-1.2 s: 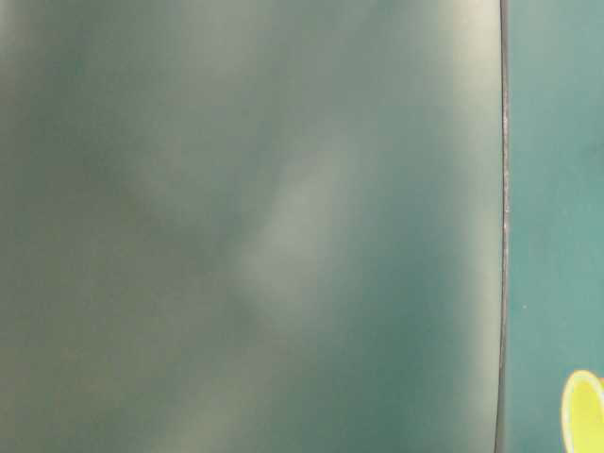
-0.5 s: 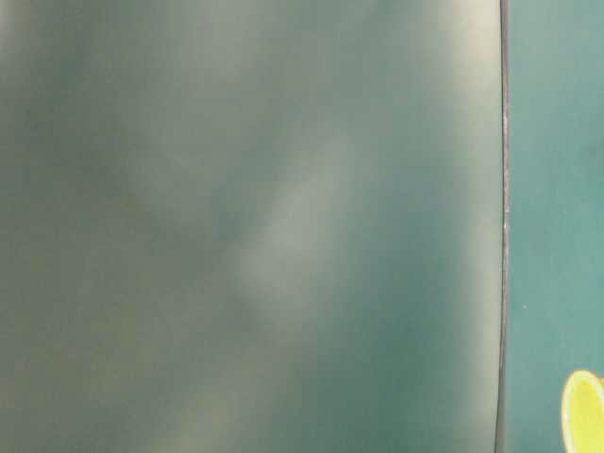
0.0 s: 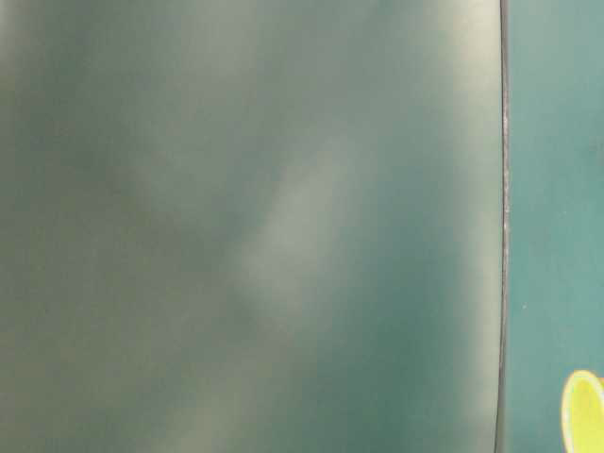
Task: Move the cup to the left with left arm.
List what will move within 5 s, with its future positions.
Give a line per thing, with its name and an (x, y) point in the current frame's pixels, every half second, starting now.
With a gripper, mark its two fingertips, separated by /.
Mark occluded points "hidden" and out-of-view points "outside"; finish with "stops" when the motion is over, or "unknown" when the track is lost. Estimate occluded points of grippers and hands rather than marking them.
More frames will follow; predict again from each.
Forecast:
robot gripper: outside outside outside (599, 425)/(602, 451) (599, 393)/(602, 443) (599, 401)/(602, 448) outside outside outside outside outside

